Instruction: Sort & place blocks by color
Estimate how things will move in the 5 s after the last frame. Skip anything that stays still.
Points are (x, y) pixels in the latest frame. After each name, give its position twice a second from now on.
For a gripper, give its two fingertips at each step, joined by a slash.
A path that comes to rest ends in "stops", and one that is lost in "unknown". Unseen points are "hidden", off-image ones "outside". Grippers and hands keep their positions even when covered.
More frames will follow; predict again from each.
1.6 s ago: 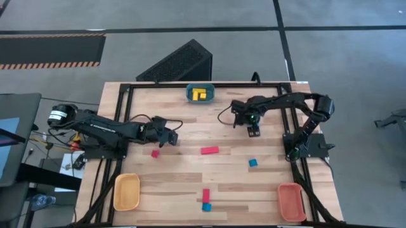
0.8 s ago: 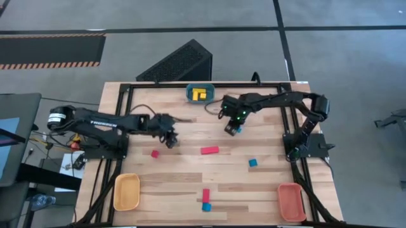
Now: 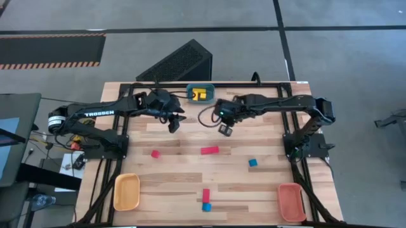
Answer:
long blue block: hidden hidden hidden (196, 108) (196, 106) (193, 107) (181, 119) (164, 144) (146, 170) (132, 193) hidden
robot's left gripper: (184, 112)/(185, 117) (170, 107)/(173, 112) (187, 107)/(187, 113) (194, 109)/(194, 116) (196, 107)/(196, 112) (195, 108)/(195, 111) (174, 120)/(175, 123) (161, 139)/(162, 142) (142, 175)/(144, 177) (126, 199)/(128, 201) (121, 194)/(125, 199)
robot's right gripper: (224, 120)/(226, 117) (213, 120)/(215, 118) (195, 117)/(196, 114) (194, 108)/(195, 104) (194, 107)/(195, 103) (194, 109)/(195, 103) (199, 102)/(203, 99) (198, 118)/(201, 116) (213, 135)/(214, 133) (212, 155)/(213, 153) (200, 158)/(200, 156)

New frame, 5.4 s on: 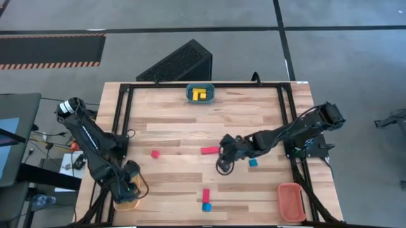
blue cube: (253, 163) hidden hidden hidden (220, 164) (199, 155) (196, 154) (192, 146) stops
robot's left gripper: (129, 181)/(133, 188) (154, 156)/(158, 163) (160, 149)/(164, 156) (161, 147)/(165, 153) (168, 138)/(174, 143) (191, 149)/(192, 155) (192, 147)/(192, 154) (194, 141)/(190, 149) (196, 144)/(191, 149) (198, 144)/(193, 148) (198, 143)/(196, 145)
robot's right gripper: (220, 158)/(221, 156) (250, 166)/(252, 160) (256, 169)/(253, 158) (254, 167)/(252, 159) (220, 168)/(220, 163) (198, 160)/(198, 153) (196, 157)/(195, 150) (191, 150)/(191, 142) (190, 150)/(191, 142) (191, 149)/(191, 141) (191, 146)/(192, 137)

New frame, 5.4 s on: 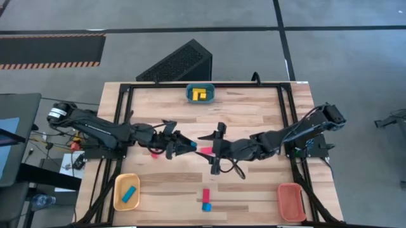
blue cube: (193, 145) hidden hidden hidden hidden hidden hidden hidden hidden (125, 190) (125, 190)
robot's left gripper: (197, 145)/(196, 147) (185, 145)/(186, 148) (158, 174)/(159, 179) (136, 194)/(137, 199) (131, 189)/(132, 195) (127, 188)/(129, 194) (123, 188)/(127, 198) (144, 184)/(148, 195) (155, 179)/(158, 189) (164, 179)/(168, 190) (164, 181)/(167, 192)
robot's right gripper: (196, 153)/(198, 139) (205, 151)/(210, 138) (210, 145)/(216, 134) (203, 164)/(208, 155) (199, 162)/(204, 153) (194, 165)/(198, 155) (197, 171)/(200, 161) (203, 199)/(201, 187) (214, 210)/(204, 202) (210, 213)/(201, 205) (213, 213)/(205, 203)

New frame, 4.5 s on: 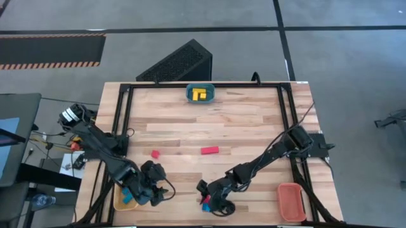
blue cube: (206, 207) (206, 207) (211, 205) (211, 205) (211, 205) (211, 205) (211, 205) (210, 207) (202, 198) stops
red rectangular block: (207, 198) hidden hidden hidden (228, 174) (228, 174) (228, 174) (228, 174) (228, 174) (228, 174) hidden
robot's left gripper: (164, 179)/(168, 190) (164, 181)/(167, 192) (165, 178)/(169, 189) (166, 177)/(170, 188) (166, 177)/(170, 188) (168, 175)/(172, 186) stops
robot's right gripper: (210, 213)/(201, 205) (213, 213)/(205, 203) (222, 194)/(215, 184) (216, 206)/(210, 195) (224, 219)/(218, 207) (205, 203)/(201, 191) (205, 203)/(203, 190) (213, 215)/(209, 203) (207, 192)/(204, 181) (203, 199)/(201, 187) (204, 202)/(200, 191)

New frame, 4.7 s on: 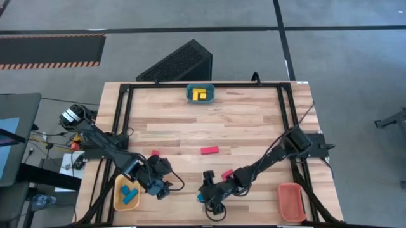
blue cube: (202, 198) (202, 194) (202, 190) (202, 187) (203, 187) (203, 188) (204, 186) hidden hidden (210, 151) (206, 144)
robot's left gripper: (169, 173)/(172, 184) (168, 174)/(173, 184) (168, 174)/(173, 184) (168, 174)/(172, 184) (168, 174)/(172, 184) (167, 173)/(170, 183) (165, 166)/(167, 177) (168, 159)/(170, 170) (179, 159)/(181, 169) (202, 147)/(204, 156) (210, 145)/(210, 153)
robot's right gripper: (202, 202)/(199, 189) (204, 200)/(200, 189) (204, 196)/(201, 186) (201, 189)/(200, 179) (202, 191)/(202, 180) (199, 195)/(201, 182) (201, 186)/(206, 175) (203, 179)/(205, 174) (208, 163)/(210, 158) (208, 155)/(209, 148) (203, 148)/(204, 141)

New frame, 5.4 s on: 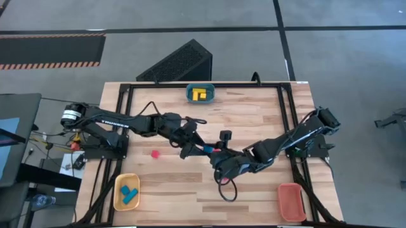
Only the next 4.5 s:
robot's left gripper: (206, 146)/(206, 153) (211, 137)/(210, 144) (211, 132)/(212, 138) (208, 137)/(207, 144) (209, 133)/(210, 138) (208, 136)/(209, 137) (184, 144)/(186, 145) (157, 166)/(158, 167) (131, 177)/(133, 179) (124, 182)/(128, 186)
robot's right gripper: (205, 152)/(206, 145) (206, 151)/(207, 144) (205, 144)/(207, 137) (203, 141)/(205, 135) (199, 142)/(201, 135) (198, 143)/(201, 135) (209, 151)/(215, 142) (195, 155)/(200, 149) (197, 165)/(200, 161) (224, 168)/(227, 162)

